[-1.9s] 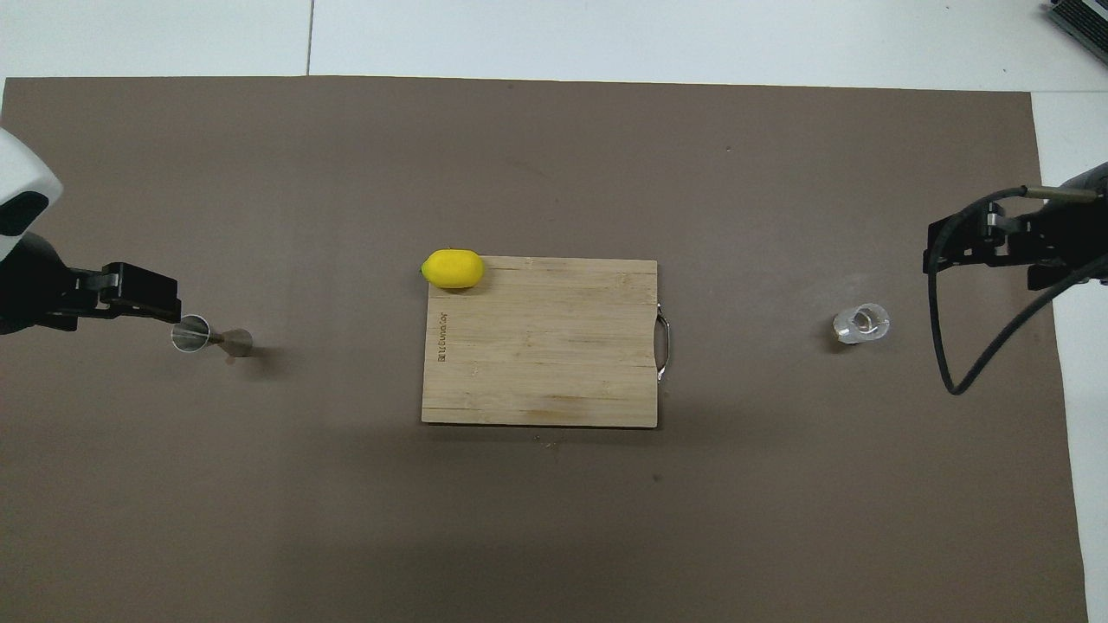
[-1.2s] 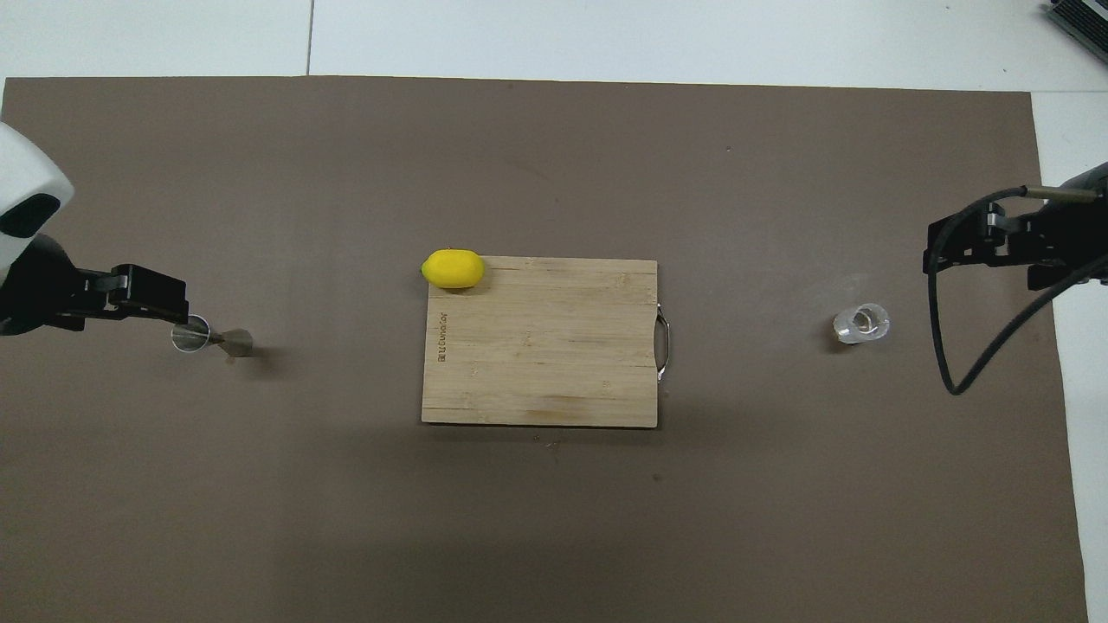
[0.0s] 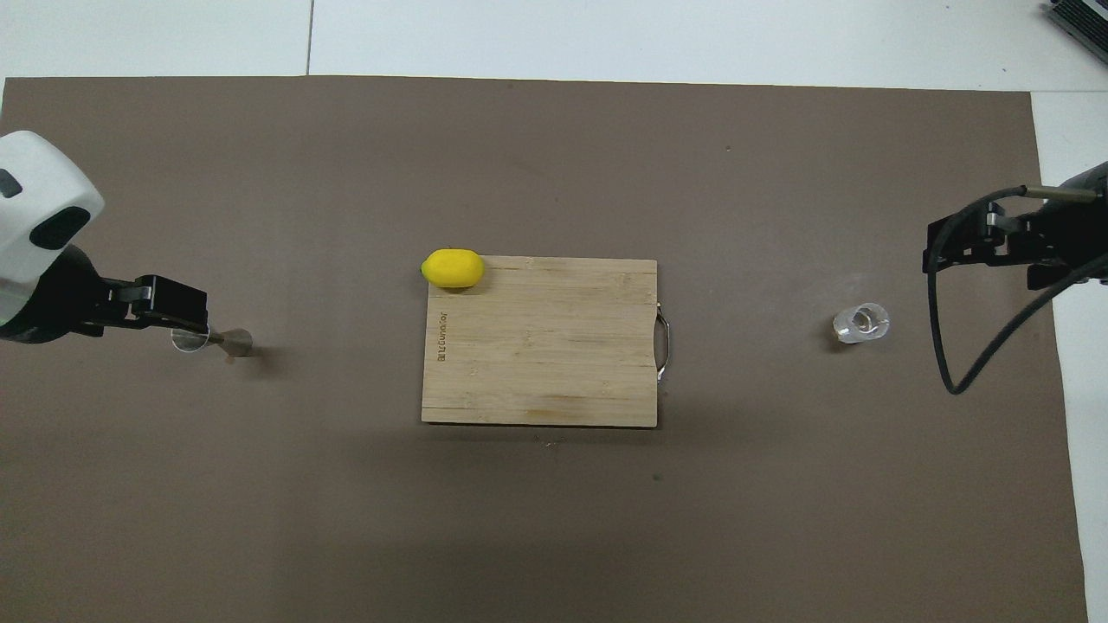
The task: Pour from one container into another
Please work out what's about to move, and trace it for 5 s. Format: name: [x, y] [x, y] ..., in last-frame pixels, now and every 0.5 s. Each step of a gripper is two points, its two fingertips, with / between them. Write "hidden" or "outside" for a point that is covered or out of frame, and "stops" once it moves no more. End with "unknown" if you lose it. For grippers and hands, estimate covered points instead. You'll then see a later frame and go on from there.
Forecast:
robot's left gripper: [197, 320]/[100, 324] [189, 335]/[98, 328] [166, 333]/[109, 305] [131, 323]/[106, 281] [90, 331]/[88, 281] [93, 367]/[105, 308] [168, 380]/[184, 318] [182, 367]/[194, 303] [209, 358]/[215, 294] [195, 360]/[200, 295] [187, 365]/[191, 300]
robot's right gripper: [1024, 279]/[926, 264] [1024, 279]/[926, 264] [1024, 279]/[926, 265] [1024, 279]/[926, 265] [1024, 279]/[925, 265] [1024, 279]/[925, 265] [1024, 279]/[925, 265] [1024, 279]/[925, 265] [1033, 284]/[934, 271] [1021, 301]/[922, 295] [1015, 317]/[916, 311]

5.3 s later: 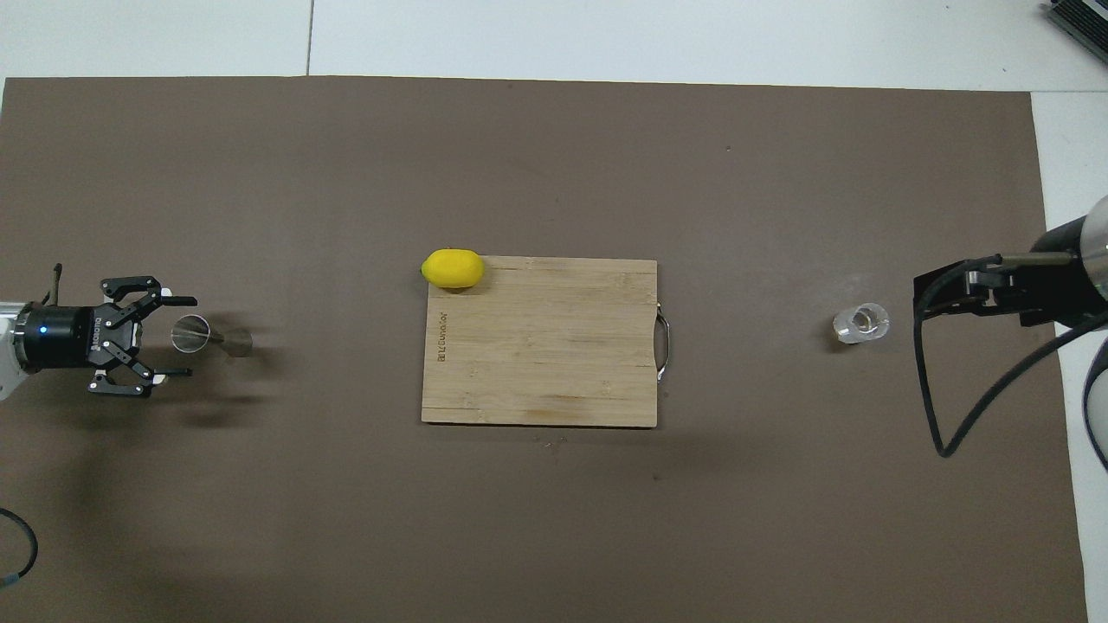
metal jigger: [211, 337] [211, 337] [211, 337] [211, 337] [211, 337] [220, 337] [230, 337] [284, 321] [340, 305] [399, 296] [466, 301]
robot's left gripper: [189, 368]/[194, 303] [193, 373]/[199, 309] [193, 372]/[199, 308] [194, 370]/[200, 311] [199, 361]/[203, 319] [201, 358]/[204, 323] [217, 355]/[223, 320] [280, 339]/[288, 304] [317, 316]/[327, 279] [404, 309]/[412, 271] [526, 305]/[528, 268]

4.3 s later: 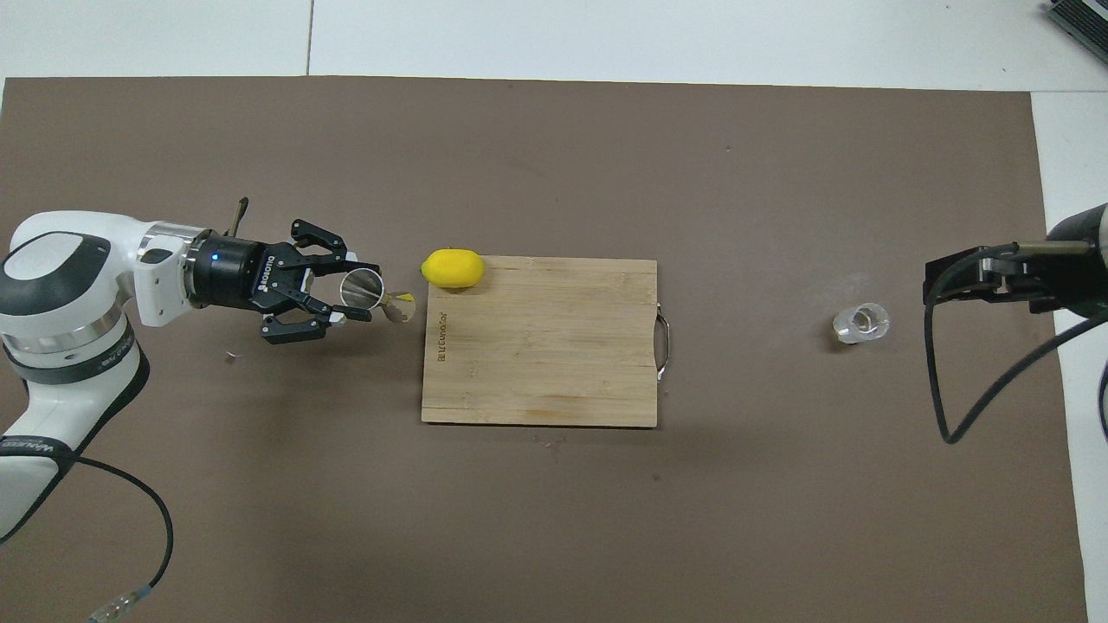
metal jigger: [376, 294] [442, 299] [508, 304] [562, 313] [573, 321] [579, 323] stops
robot's left gripper: [370, 311]/[379, 273] [483, 303]/[488, 265] [568, 314]/[566, 278] [574, 326]/[569, 293] [585, 331]/[579, 299] [591, 335]/[584, 297] [582, 350]/[571, 289] [558, 366]/[551, 306] [515, 359]/[510, 297] [381, 358]/[384, 290] [170, 364]/[179, 290]
robot's right gripper: [1026, 302]/[927, 295] [1026, 302]/[927, 295] [1026, 303]/[927, 295] [1000, 324]/[915, 281] [982, 330]/[937, 255] [960, 329]/[937, 259] [918, 327]/[906, 266] [903, 351]/[893, 295] [858, 359]/[852, 305] [845, 353]/[840, 312] [843, 342]/[840, 311]

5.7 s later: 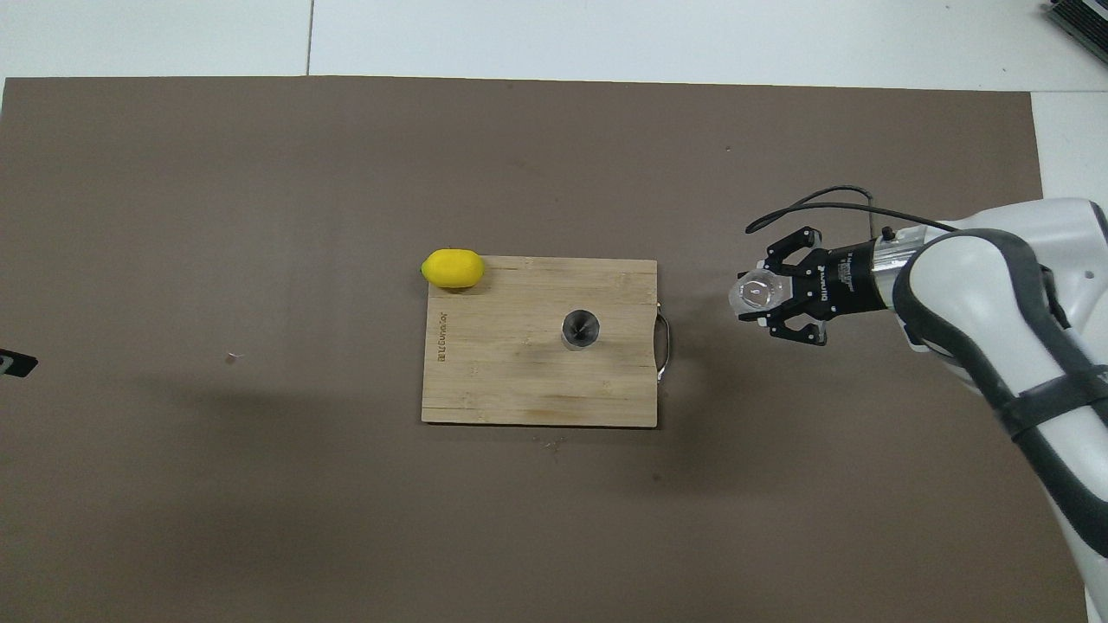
small clear glass: [757, 292] [677, 287] [646, 294] [623, 304] [608, 308] [609, 309] [610, 309] [616, 306] [647, 299] [723, 303] [783, 322]
robot's left gripper: [25, 364]/outside [36, 358]/outside [28, 358]/outside [27, 357]/outside [23, 357]/outside [22, 358]/outside [21, 358]/outside [21, 358]/outside outside [26, 325]/outside [124, 314]/[30, 302]
robot's right gripper: [738, 317]/[736, 282] [668, 314]/[668, 278] [644, 320]/[642, 283] [627, 325]/[624, 289] [623, 327]/[616, 291] [627, 327]/[617, 292] [626, 324]/[616, 289] [623, 321]/[617, 285] [642, 322]/[636, 286] [717, 327]/[713, 293] [771, 346]/[766, 314]

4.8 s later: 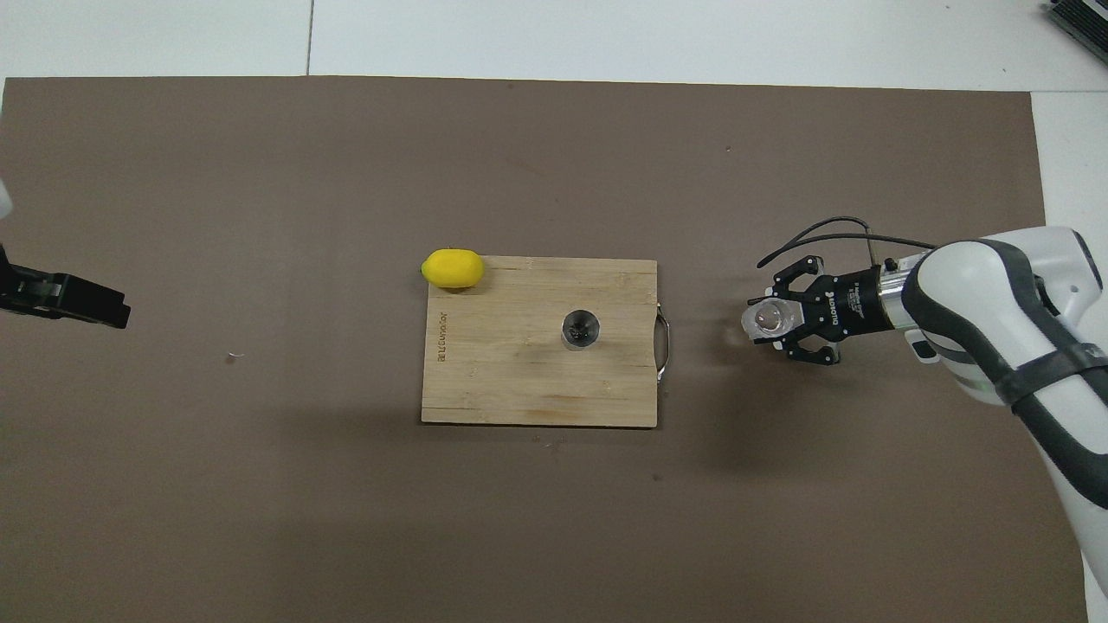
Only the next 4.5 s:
small clear glass: [769, 318] [805, 328] [825, 330] stops
robot's left gripper: [118, 315]/[26, 303] [105, 312]/[10, 304] [86, 305]/outside [91, 302]/outside [112, 298]/[11, 293] [107, 294]/[5, 289] [123, 300]/[20, 292] [115, 299]/[10, 291] [120, 300]/[16, 292] [125, 296]/[21, 287]
robot's right gripper: [754, 340]/[749, 307] [790, 348]/[785, 317] [807, 350]/[803, 319] [835, 362]/[830, 304] [896, 369]/[880, 309] [870, 362]/[825, 314] [886, 329]/[819, 302] [998, 315]/[909, 287] [1017, 310]/[923, 292] [1005, 306]/[913, 292]

